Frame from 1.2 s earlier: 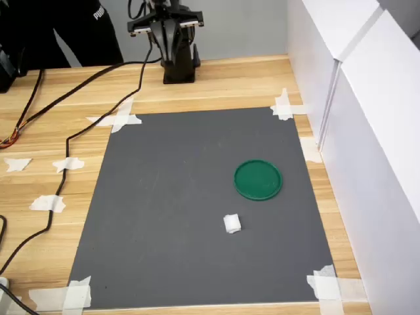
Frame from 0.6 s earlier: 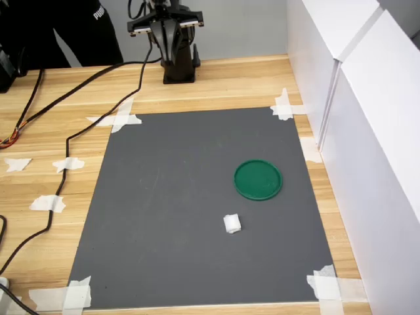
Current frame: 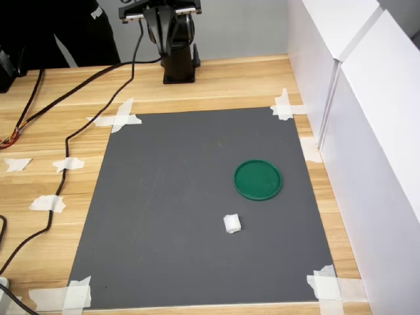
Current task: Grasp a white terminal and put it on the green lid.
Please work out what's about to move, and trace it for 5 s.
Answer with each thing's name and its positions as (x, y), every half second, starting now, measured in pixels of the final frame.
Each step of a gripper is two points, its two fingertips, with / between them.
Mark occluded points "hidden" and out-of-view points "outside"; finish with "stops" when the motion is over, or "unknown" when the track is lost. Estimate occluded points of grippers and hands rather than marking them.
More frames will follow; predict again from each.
white terminal block: (232, 224) (232, 224) (232, 224) (232, 224) (232, 224) (232, 224) (232, 224) (232, 224) (232, 224) (234, 217) (239, 189)
black robot gripper: (163, 56)/(168, 56) (150, 73)/(155, 73) (155, 98)/(160, 97) (170, 125)/(184, 115) (187, 153)/(211, 131) (204, 183)/(233, 155) (220, 219)/(247, 190) (222, 235)/(248, 207) (224, 239)/(247, 214) (227, 232)/(246, 211) (233, 202)/(250, 185)

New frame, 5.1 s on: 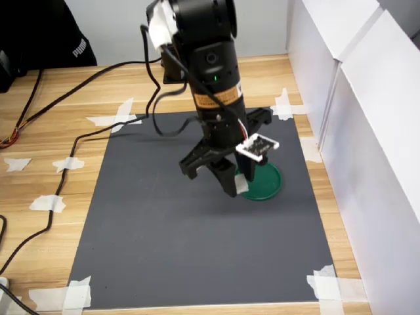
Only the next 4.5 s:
white terminal block: (240, 184) (249, 169) (254, 168) (254, 174) stops
black robot gripper: (234, 196)/(251, 180) (245, 181)/(258, 166) (252, 178)/(262, 163) (253, 183)/(262, 169) (253, 175)/(266, 157) (216, 124)/(226, 118) (147, 68)/(154, 67) (138, 65)/(144, 65) (144, 76)/(150, 76) (150, 84)/(155, 85)

